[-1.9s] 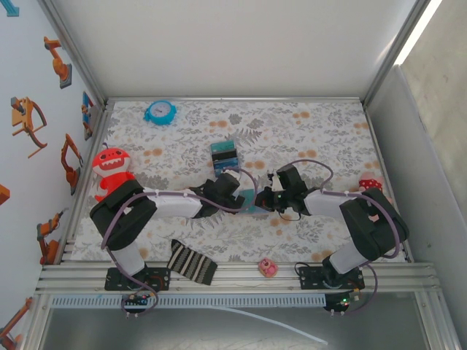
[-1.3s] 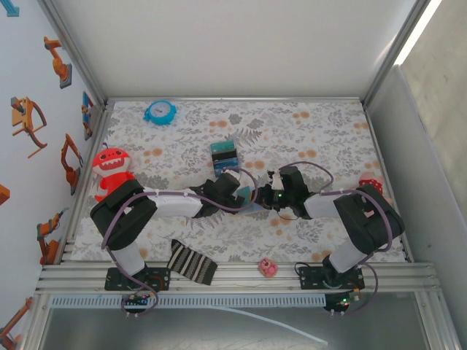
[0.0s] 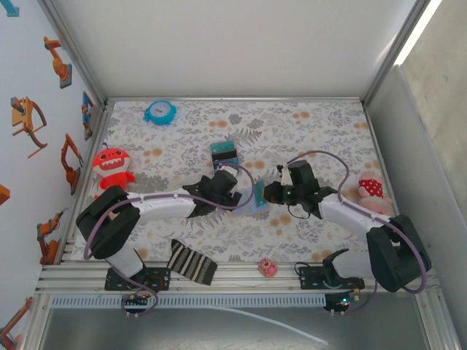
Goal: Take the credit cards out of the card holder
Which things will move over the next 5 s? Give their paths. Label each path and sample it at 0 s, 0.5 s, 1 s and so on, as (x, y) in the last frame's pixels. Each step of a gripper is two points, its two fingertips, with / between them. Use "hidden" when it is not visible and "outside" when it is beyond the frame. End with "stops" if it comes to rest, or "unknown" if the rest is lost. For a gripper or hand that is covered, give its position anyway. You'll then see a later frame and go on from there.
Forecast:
teal credit card: (260, 194) (254, 181) (249, 168) (247, 165) (245, 164) (241, 166) (228, 165) (216, 158) (215, 146) (220, 140) (224, 142)
robot's left gripper: (214, 182)/(236, 193) (207, 164)/(232, 169) (218, 160)/(239, 162) (233, 158)/(243, 158) (243, 161)/(246, 161) (242, 162)/(242, 162) (228, 162)/(229, 162) (213, 156)/(213, 157) (212, 142)/(212, 142) (219, 139)/(219, 139) (225, 140)/(225, 141)
robot's right gripper: (263, 192)/(263, 192) (257, 178)/(257, 178) (254, 170)/(254, 170) (252, 165)/(252, 165) (250, 164)/(250, 164) (249, 165)/(251, 165) (249, 165)/(253, 165) (262, 166)/(271, 167) (271, 176)/(294, 177) (277, 178)/(302, 180) (279, 179)/(305, 181)

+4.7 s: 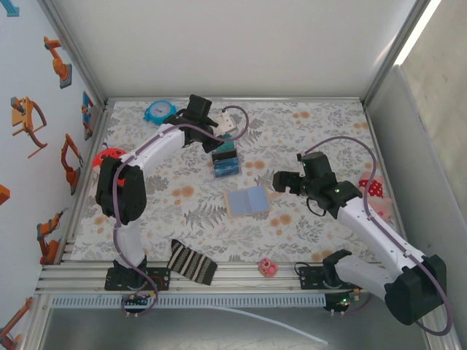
robot's left gripper: (223, 138)/(223, 139) (226, 142)/(226, 142) (225, 145)/(226, 145) (224, 143)/(225, 148) (223, 132)/(224, 137) (202, 125)/(215, 144) (154, 147)/(181, 156) (129, 161)/(156, 161) (134, 165)/(159, 164) (130, 163)/(154, 161) (131, 163)/(156, 161)
robot's right gripper: (278, 178)/(303, 180) (279, 178)/(305, 180) (280, 178)/(305, 180) (279, 177)/(304, 180) (280, 177)/(306, 179) (288, 173)/(315, 176) (299, 176)/(328, 176) (314, 175)/(343, 178) (322, 173)/(350, 177) (328, 171)/(355, 177) (321, 171)/(345, 176)

